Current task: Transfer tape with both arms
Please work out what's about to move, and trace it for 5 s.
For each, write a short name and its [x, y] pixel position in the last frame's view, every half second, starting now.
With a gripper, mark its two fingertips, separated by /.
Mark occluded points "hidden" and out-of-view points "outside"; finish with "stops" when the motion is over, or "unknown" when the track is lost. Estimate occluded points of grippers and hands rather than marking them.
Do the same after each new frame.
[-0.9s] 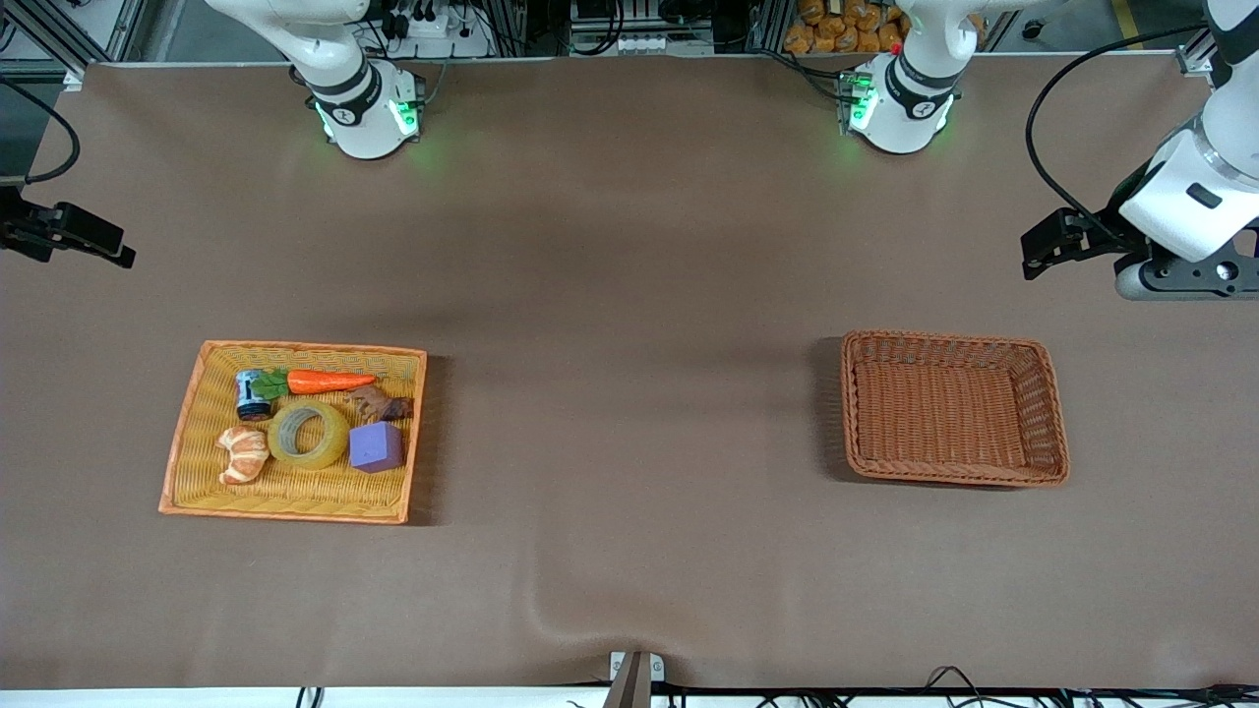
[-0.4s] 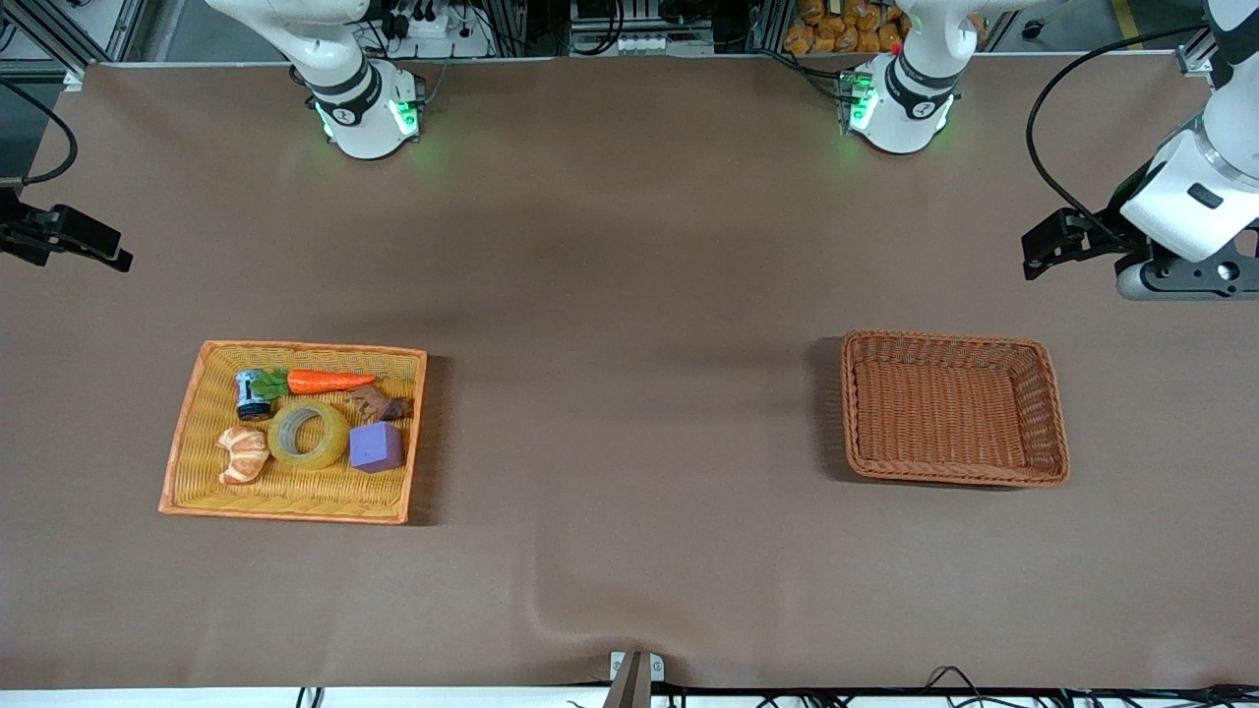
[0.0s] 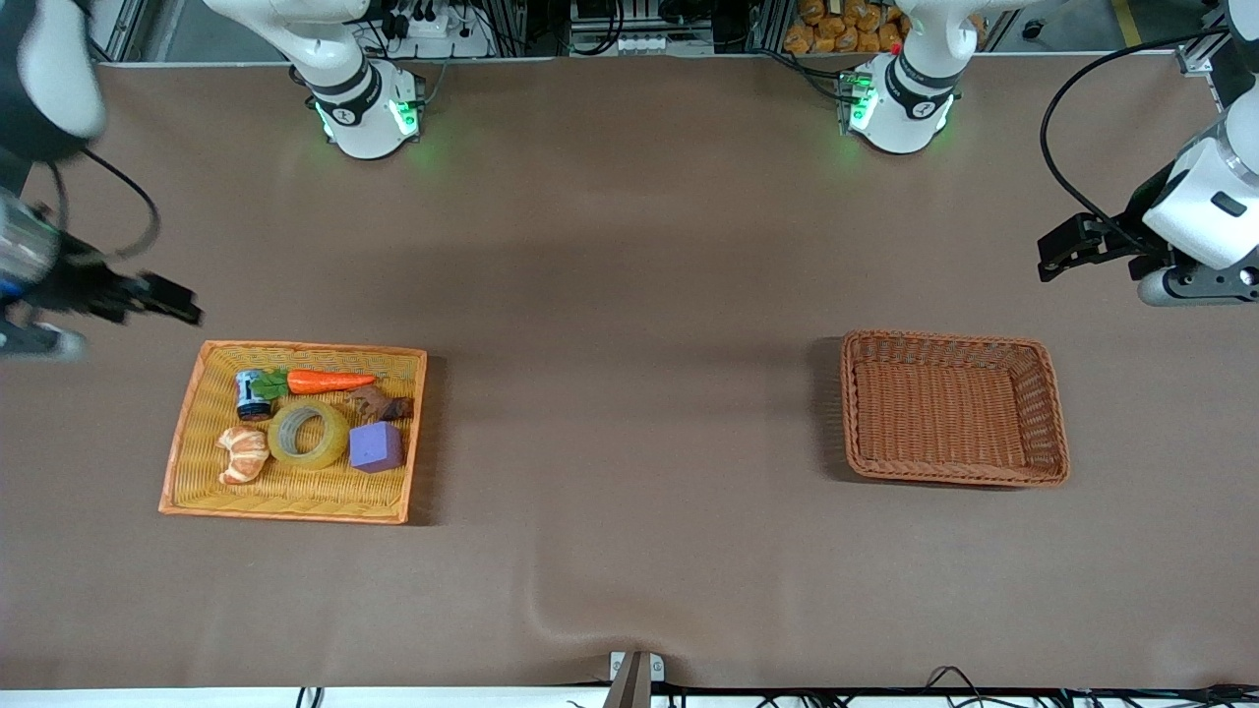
yellow tape roll: [309, 435] [309, 435] [309, 435] [309, 435] [310, 432] [426, 393] [566, 360] [627, 354] stops
robot's left gripper: [1044, 276]/[1127, 273] [1044, 280]/[1125, 277] [1033, 288]/[1112, 285] [1038, 283]/[1120, 281] [1047, 273]/[1130, 270] [1046, 272]/[1128, 269] [1045, 272]/[1128, 270] [1045, 272]/[1127, 270] [1044, 273]/[1126, 270] [970, 294]/[1048, 297] [769, 350]/[835, 347]
robot's right gripper: [127, 318]/[197, 319] [267, 417]/[325, 408] [298, 429]/[348, 414] [324, 420]/[352, 410] [325, 420]/[337, 416] [411, 391]/[425, 387] [605, 345]/[618, 343] [647, 353]/[660, 352] [604, 362]/[654, 363] [400, 364]/[463, 372] [159, 345]/[228, 341]

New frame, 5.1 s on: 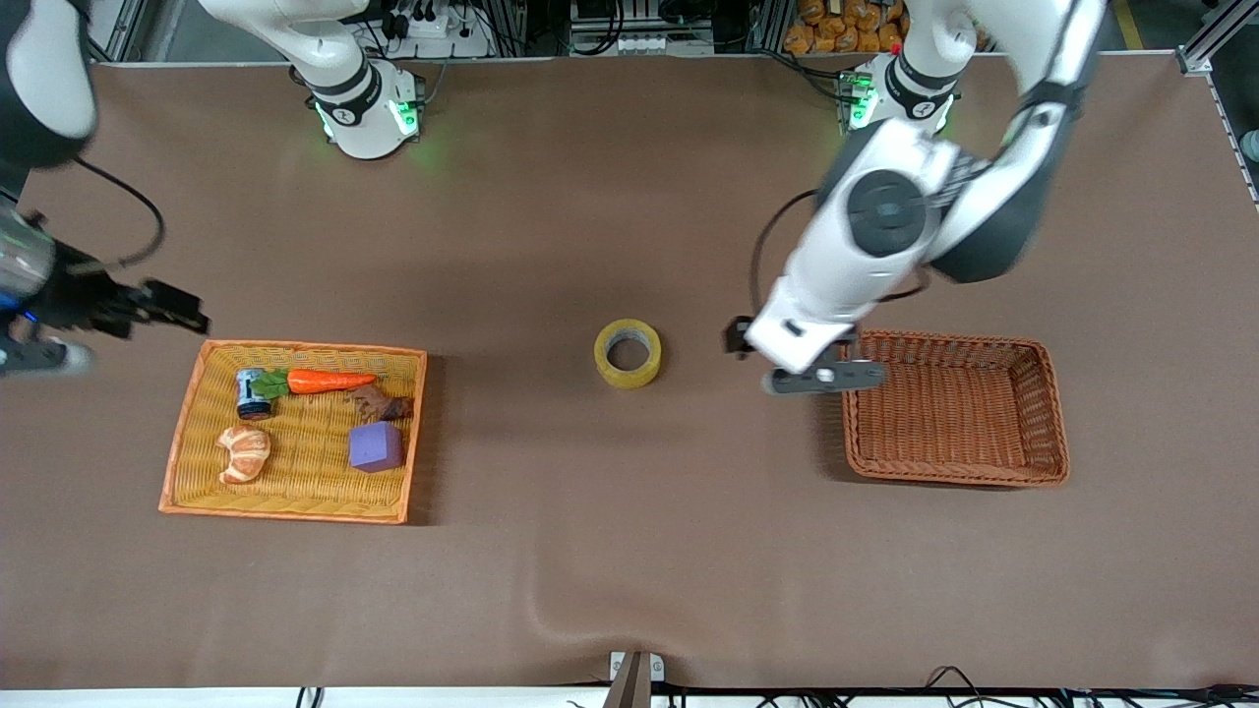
yellow tape roll: [627, 354] [627, 354] [627, 354] [634, 360] [652, 376] [763, 384] [898, 388] [936, 398] stops
robot's left gripper: [748, 353]/[812, 348] [638, 346]/[694, 339] [633, 351]/[685, 345] [643, 350]/[685, 346] [665, 367]/[676, 365] [784, 380]/[799, 377] [941, 387]/[956, 386] [954, 402]/[967, 401] [967, 417]/[1015, 419] [1036, 393]/[1113, 395] [1070, 304]/[1159, 304]
robot's right gripper: [138, 334]/[209, 330] [62, 296]/[142, 294] [51, 294]/[130, 294] [47, 293]/[126, 294] [53, 289]/[131, 291] stops

